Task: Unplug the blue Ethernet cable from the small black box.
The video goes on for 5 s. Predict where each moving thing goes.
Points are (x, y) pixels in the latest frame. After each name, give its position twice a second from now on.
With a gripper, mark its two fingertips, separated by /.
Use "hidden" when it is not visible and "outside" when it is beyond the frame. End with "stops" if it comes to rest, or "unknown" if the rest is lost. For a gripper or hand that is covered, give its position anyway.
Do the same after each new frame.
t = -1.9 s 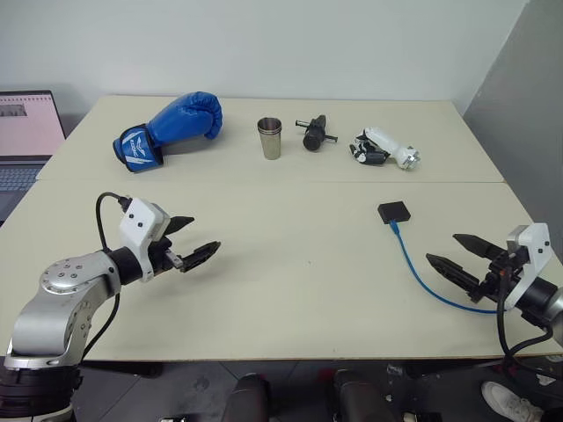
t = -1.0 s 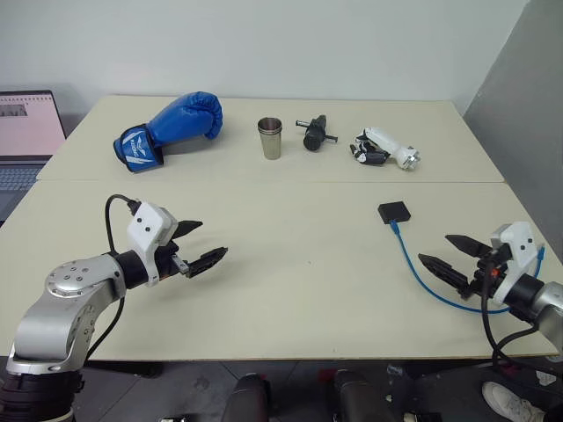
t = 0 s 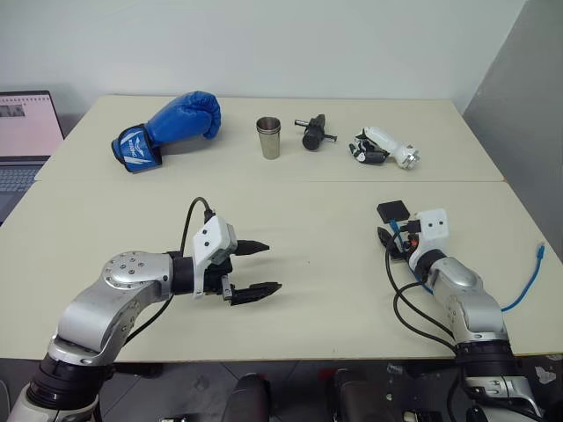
small black box: (394, 212) (393, 211) (345, 220) (286, 232) (272, 231) (270, 233) (269, 238) stops
blue Ethernet cable: (467, 278) (467, 279) (441, 273) (409, 266) (402, 263) (400, 263) (399, 264) stops
left gripper: (270, 248)/(282, 285) (268, 246)/(281, 281) (270, 239)/(280, 266) (273, 231)/(279, 248) (274, 229)/(278, 240) (273, 231)/(276, 239) (272, 236)/(274, 241) (274, 240)/(274, 248) stops
right gripper: (377, 228)/(407, 222) (389, 228)/(399, 225) (354, 235)/(356, 230) (306, 245)/(306, 236) (296, 243)/(295, 233) (300, 251)/(298, 235) (304, 264)/(302, 240) (295, 260)/(300, 236) (289, 260)/(296, 237) (284, 258)/(292, 237) (281, 257)/(289, 236)

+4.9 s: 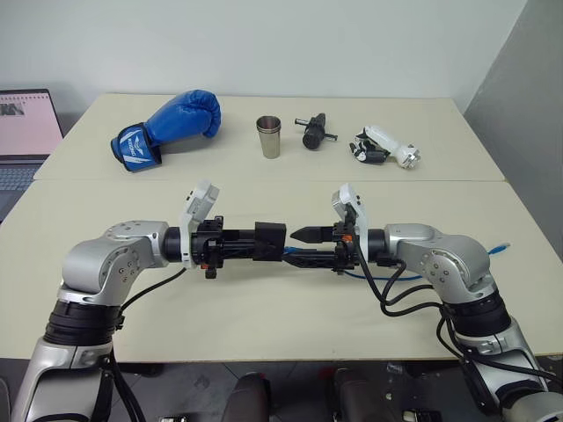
small black box: (269, 242) (271, 241) (270, 243) (271, 246) (275, 252) (274, 253) (271, 253) (267, 252) (267, 252) (267, 252) (262, 251)
left gripper: (272, 239)/(272, 248) (274, 238)/(274, 247) (274, 241)/(274, 249) (274, 244)/(274, 253) (278, 251)/(279, 261) (277, 252)/(277, 263) (274, 252)/(274, 262) (271, 251)/(271, 262) (271, 251)/(271, 262) (270, 251)/(270, 262) (266, 250)/(266, 260)
right gripper: (281, 257)/(289, 236) (281, 258)/(289, 239) (284, 259)/(290, 246) (287, 262)/(290, 254) (295, 266)/(298, 258) (292, 266)/(296, 256) (287, 265)/(291, 253) (282, 264)/(286, 250) (283, 263)/(287, 252) (284, 263)/(287, 254) (294, 262)/(296, 254)

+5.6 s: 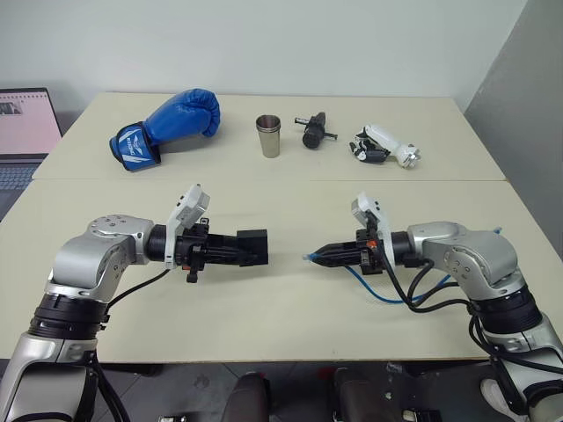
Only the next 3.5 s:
small black box: (252, 247) (260, 237) (236, 205) (201, 211) (191, 217) stops
blue Ethernet cable: (403, 272) (429, 253) (432, 250) stops
left gripper: (257, 246)/(258, 257) (263, 235)/(265, 246) (237, 203)/(243, 212) (198, 207)/(209, 215) (182, 216)/(204, 225) (177, 219)/(208, 228) (170, 218)/(203, 234) (160, 198)/(187, 225)
right gripper: (311, 260)/(314, 253) (347, 211)/(352, 206) (324, 220)/(337, 196) (293, 235)/(305, 202) (287, 240)/(298, 205) (286, 239)/(297, 204) (302, 242)/(314, 209) (365, 237)/(378, 204)

